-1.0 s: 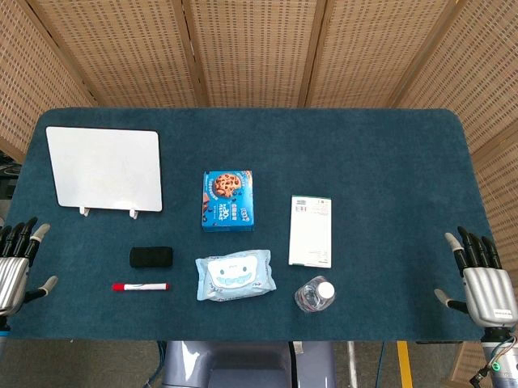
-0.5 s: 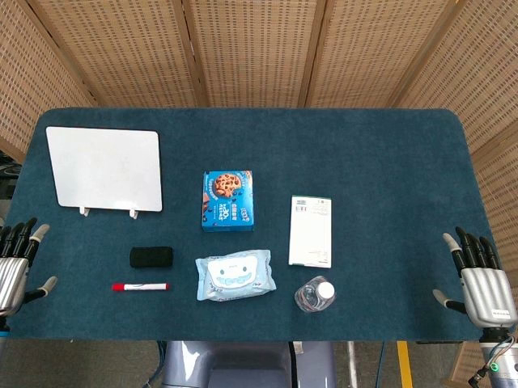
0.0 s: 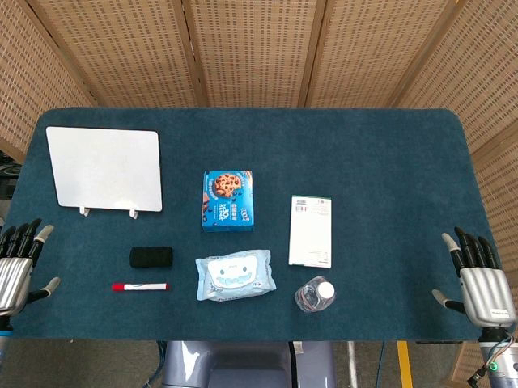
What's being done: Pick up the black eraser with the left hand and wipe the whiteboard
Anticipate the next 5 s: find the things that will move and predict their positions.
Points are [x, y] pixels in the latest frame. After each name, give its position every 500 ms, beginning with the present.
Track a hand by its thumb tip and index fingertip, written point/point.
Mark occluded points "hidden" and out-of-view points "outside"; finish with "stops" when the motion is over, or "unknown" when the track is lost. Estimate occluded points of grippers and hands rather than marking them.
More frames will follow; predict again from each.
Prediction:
black eraser: [151, 257] [151, 257] [151, 257] [151, 257] [151, 257] [151, 257] [153, 255] [153, 247] [133, 213] [105, 183] [106, 177]
left robot hand: [58, 280]/[52, 227] [91, 275]/[93, 230] [129, 268]/[133, 235] [140, 271]/[146, 240] [144, 270]/[150, 240] [148, 270]/[154, 242] [150, 267]/[155, 242] [149, 259]/[154, 234] [127, 225]/[131, 200] [100, 196]/[104, 171] [101, 190]/[106, 166]

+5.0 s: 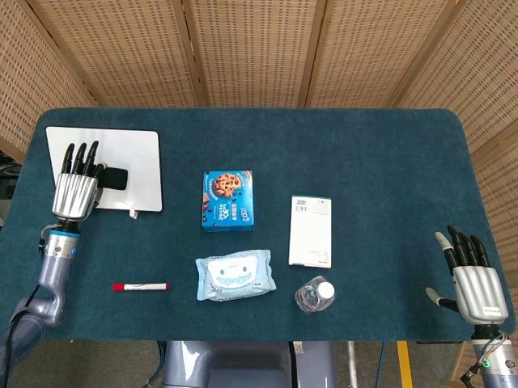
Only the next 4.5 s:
left robot hand: [100, 190]/[105, 166] [107, 189]/[111, 165] [109, 188]/[113, 164] [111, 188]/[115, 164] [109, 191]/[113, 166] [107, 194]/[110, 168] [107, 196]/[112, 158] [109, 202]/[112, 157] [110, 224]/[104, 175] [96, 264]/[89, 209]

